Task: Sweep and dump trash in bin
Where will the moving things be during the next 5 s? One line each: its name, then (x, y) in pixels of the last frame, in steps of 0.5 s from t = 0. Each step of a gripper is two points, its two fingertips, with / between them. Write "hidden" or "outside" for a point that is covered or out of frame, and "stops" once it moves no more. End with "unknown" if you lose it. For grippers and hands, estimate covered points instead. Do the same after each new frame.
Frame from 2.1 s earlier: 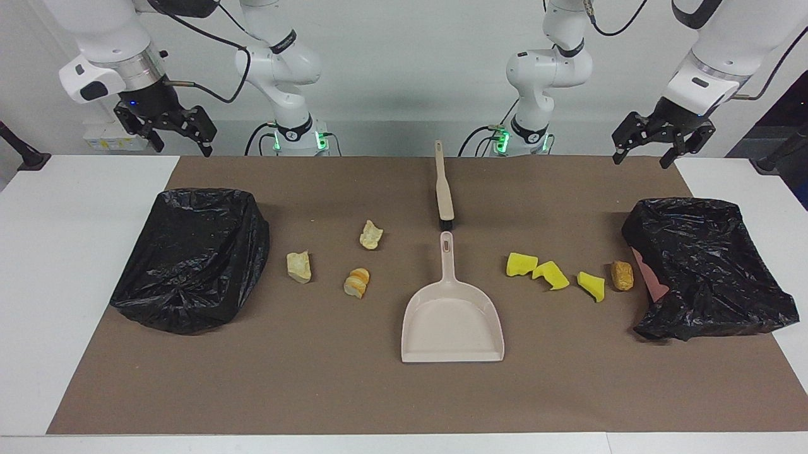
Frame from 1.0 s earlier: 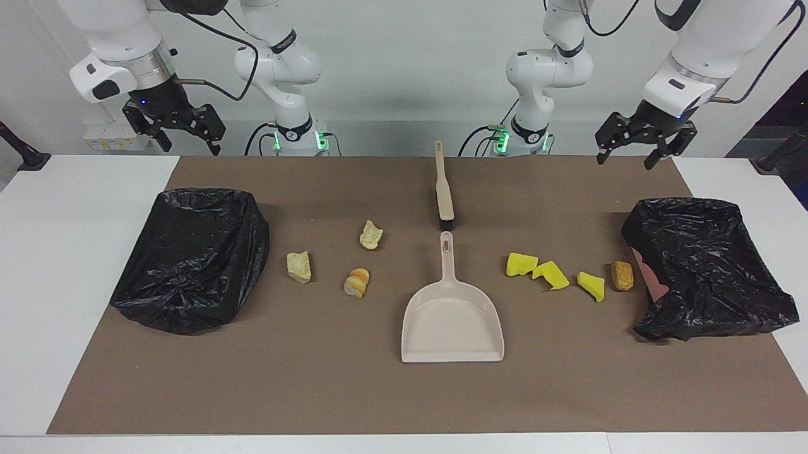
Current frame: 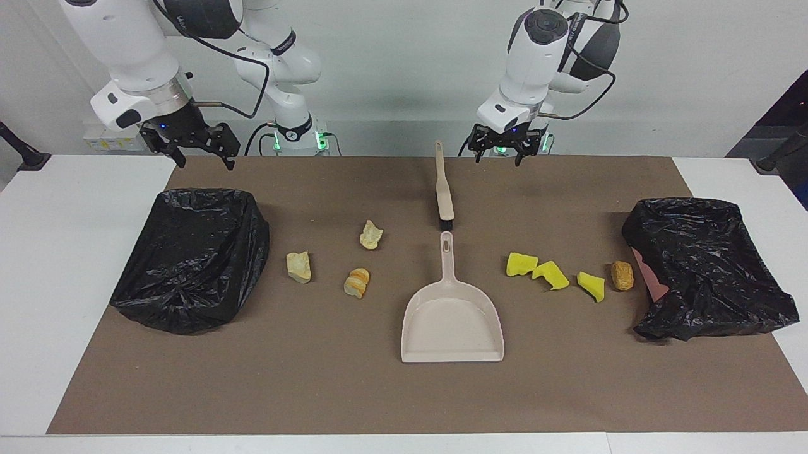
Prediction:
beige hand brush: (443, 193) (443, 193) (443, 193) (443, 193) (443, 193) (443, 193) (443, 193) hidden hidden hidden (564, 225)
robot's left gripper: (479, 161)/(516, 164) (460, 160)/(494, 164) (441, 158)/(473, 162) (439, 160)/(470, 163) (437, 160)/(468, 163) (428, 164)/(457, 166) (430, 164)/(456, 166) (437, 166)/(445, 166) (441, 168)/(449, 167) (486, 179)/(494, 177) (537, 194)/(546, 191)
robot's right gripper: (184, 164)/(229, 166) (212, 198)/(258, 197) (238, 222)/(283, 219) (270, 246)/(314, 244) (328, 259)/(369, 260) (383, 260)/(421, 263) (418, 262)/(456, 265) (430, 258)/(465, 259) (431, 259)/(456, 260) (435, 258)/(456, 258) (436, 256)/(448, 256)

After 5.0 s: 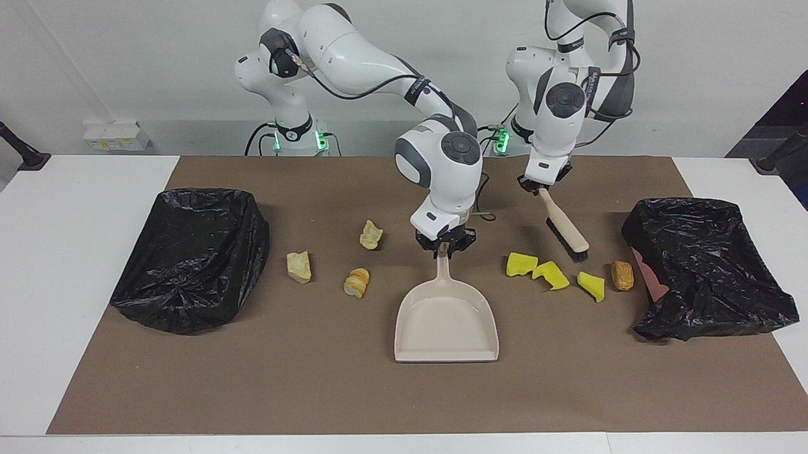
beige dustpan: (446, 315) (459, 304) (454, 290) (440, 272) (431, 261) (427, 257) stops
beige hand brush: (563, 224) (600, 234) (628, 245) (637, 252) (620, 256) (581, 258) (574, 260) (583, 264) (554, 267) (512, 263) (474, 252)
yellow sponge piece: (521, 264) (521, 264) (521, 264) (521, 264) (521, 263) (519, 262) (519, 262) (519, 262) (509, 258) (480, 247) (445, 237)
yellow sponge piece: (550, 274) (550, 274) (550, 274) (550, 274) (546, 277) (538, 284) (520, 284) (520, 284) (508, 284) (473, 280) (431, 268)
yellow sponge piece: (591, 285) (591, 285) (591, 285) (591, 285) (580, 288) (558, 293) (542, 305) (542, 305) (529, 303) (491, 297) (448, 289)
brown nugget: (621, 275) (621, 275) (621, 275) (621, 275) (605, 275) (573, 276) (549, 278) (551, 276) (535, 275) (494, 271) (452, 262)
robot's left gripper: (536, 194)/(544, 190) (571, 201)/(580, 198) (603, 209)/(613, 205) (618, 216)/(629, 213) (611, 217)/(621, 214) (564, 221)/(574, 219) (545, 220)/(554, 219) (572, 225)/(582, 224) (534, 233)/(543, 233) (496, 226)/(505, 227) (455, 214)/(464, 216)
robot's right gripper: (436, 257)/(448, 257) (430, 245)/(441, 243) (406, 244)/(415, 238) (384, 243)/(390, 234) (373, 241)/(376, 232) stops

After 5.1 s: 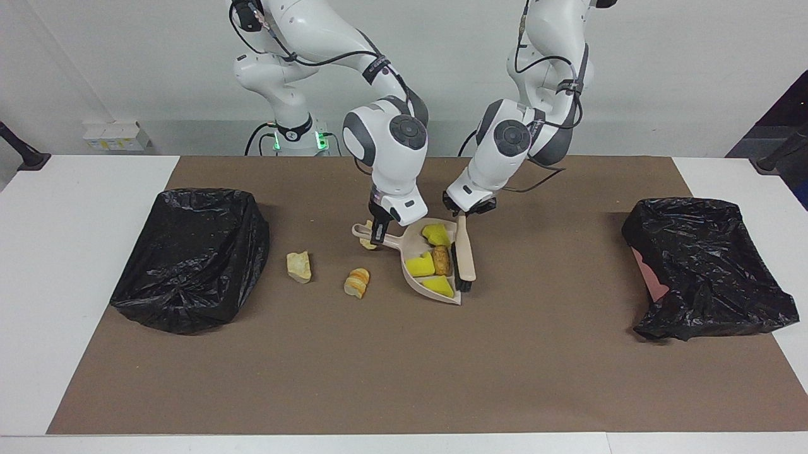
beige dustpan: (427, 256) (427, 256) (427, 256) (427, 256) (430, 262) (423, 264) (390, 251) (345, 233) (279, 229) (225, 225) (177, 226)
beige hand brush: (463, 250) (485, 234) (495, 224) (486, 209) (486, 208) (487, 208) (475, 204) (458, 199) (450, 194) stops
yellow sponge piece: (436, 235) (436, 235) (436, 235) (436, 235) (438, 240) (433, 241) (401, 225) (358, 205) (296, 202) (245, 200) (200, 201)
yellow sponge piece: (420, 265) (420, 265) (420, 265) (420, 265) (422, 271) (415, 274) (381, 261) (335, 243) (266, 240) (209, 237) (159, 236)
yellow sponge piece: (437, 286) (437, 286) (437, 286) (437, 286) (440, 291) (433, 294) (401, 281) (356, 263) (284, 260) (226, 256) (174, 256)
brown nugget: (441, 260) (441, 260) (441, 260) (441, 260) (443, 265) (438, 268) (406, 253) (363, 234) (297, 231) (242, 228) (195, 229)
robot's left gripper: (455, 215)/(463, 216) (473, 195)/(482, 195) (479, 186)/(488, 186) (472, 173)/(481, 173) (473, 172)/(482, 172) (473, 173)/(482, 173) (473, 173)/(482, 173) (448, 167)/(456, 167) (441, 164)/(449, 164) (441, 164)/(451, 163) (428, 169)/(457, 169)
robot's right gripper: (375, 244)/(377, 234) (375, 244)/(377, 234) (375, 244)/(377, 234) (375, 244)/(377, 235) (375, 250)/(377, 240) (366, 256)/(369, 247) (333, 242)/(336, 231) (276, 222)/(279, 211) (203, 217)/(208, 206) (142, 210)/(149, 199) (82, 206)/(91, 196)

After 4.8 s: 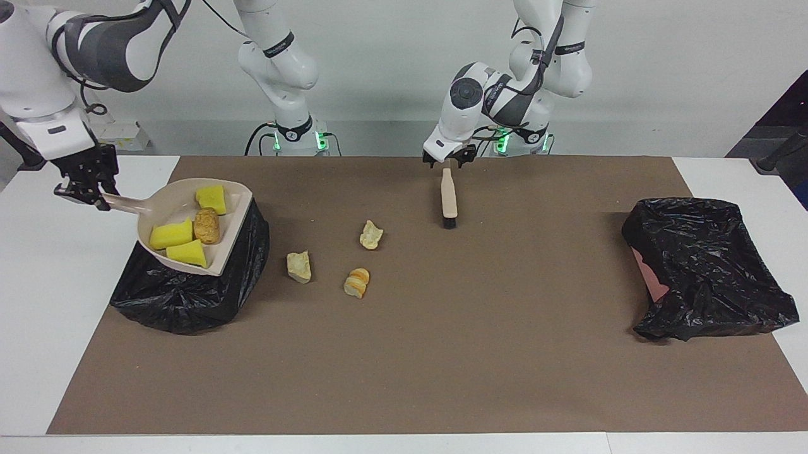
beige dustpan: (189, 223) (152, 231) (142, 240) (125, 230) (103, 219) (87, 205) (82, 197) (118, 207) (155, 220) (197, 237) (256, 259)
yellow sponge piece: (211, 198) (179, 208) (175, 220) (169, 216) (157, 211) (166, 220) (177, 222) (177, 222) hidden hidden (177, 222)
yellow sponge piece: (170, 235) (134, 239) (139, 249) (167, 250) (165, 250) (165, 250) (165, 250) (165, 250) (165, 250) hidden (165, 250)
yellow sponge piece: (187, 253) (148, 261) (146, 273) (161, 272) (154, 269) stops
brown nugget: (206, 226) (174, 235) (177, 251) (190, 259) (193, 261) (193, 261) (193, 261) (193, 261) (193, 261) hidden (193, 261)
robot's left gripper: (431, 167)/(456, 166) (431, 181)/(462, 182) (467, 182)/(503, 186) (523, 170)/(563, 177) (573, 155)/(616, 160) (584, 154)/(629, 161) stops
robot's right gripper: (105, 208)/(113, 198) (58, 204)/(68, 194) (61, 207)/(71, 197) (56, 183)/(67, 174) (30, 168)/(41, 158) outside/(11, 139) outside/(5, 128) (30, 157)/(41, 147) (69, 175)/(81, 165) (130, 190)/(143, 182) (207, 203)/(220, 196)

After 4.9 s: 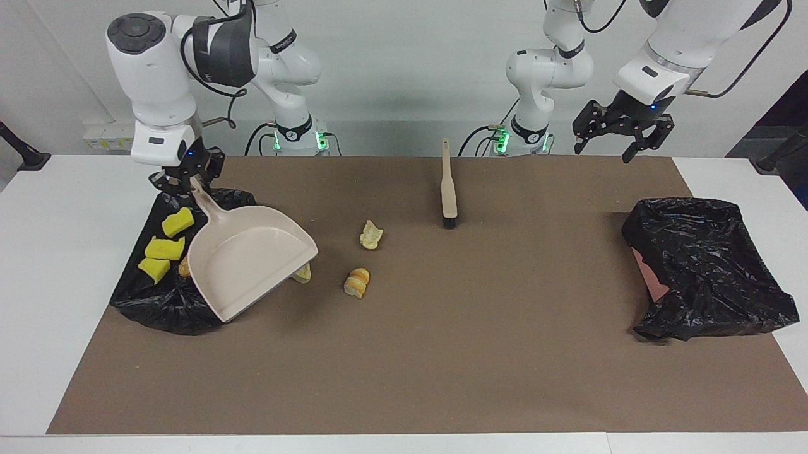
beige dustpan: (245, 255) (309, 281) (371, 302) (429, 312) (452, 319) stops
robot's left gripper: (580, 151)/(625, 158) (578, 150)/(623, 158) (578, 150)/(623, 158) (578, 150)/(623, 158) (578, 150)/(623, 158) (579, 150)/(623, 158) (579, 151)/(624, 158) (551, 175)/(596, 185) (483, 209)/(521, 218) (438, 235)/(473, 243) (444, 251)/(476, 257)
robot's right gripper: (192, 201)/(206, 194) (273, 219)/(286, 215) (361, 242)/(373, 240) (431, 254)/(443, 255) (447, 260)/(465, 261) (438, 240)/(474, 243) (439, 207)/(475, 210) (446, 174)/(478, 178) (437, 161)/(467, 165) (436, 162)/(462, 166) (442, 163)/(453, 165)

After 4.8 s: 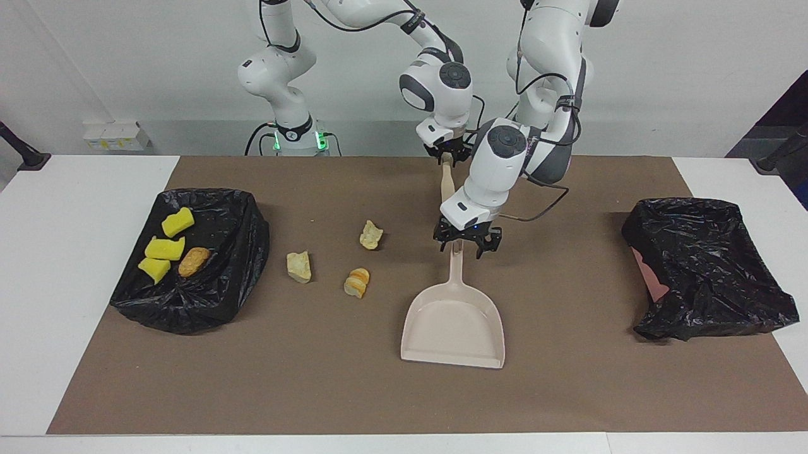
beige dustpan: (453, 320) (453, 320) (452, 320) (452, 320) (451, 320) (453, 305) (454, 285) (456, 273) (456, 257) (454, 252) (453, 250)
beige hand brush: (448, 192) (448, 192) (441, 190) (422, 185) (384, 184) (334, 203) (295, 223) (278, 230) (262, 240) (276, 257) (305, 261)
pale bread chunk: (298, 266) (298, 266) (298, 266) (298, 266) (298, 266) (298, 266) (298, 266) (298, 266) (298, 266) (298, 266) (323, 264)
robot's left gripper: (443, 249)/(476, 256) (441, 259)/(472, 265) (457, 268)/(469, 271) (455, 267)/(471, 270) (457, 267)/(469, 270) (469, 254)/(480, 258) (496, 242)/(503, 250) (503, 242)/(508, 251) (504, 231)/(508, 240) stops
robot's right gripper: (440, 163)/(455, 166) (441, 163)/(453, 165) (442, 163)/(450, 165) (433, 155)/(441, 157) (397, 149)/(405, 153) (345, 167)/(354, 171) (298, 187)/(308, 190) (284, 192)/(293, 194) (263, 201)/(272, 203) (274, 221)/(283, 222) (298, 227)/(308, 228)

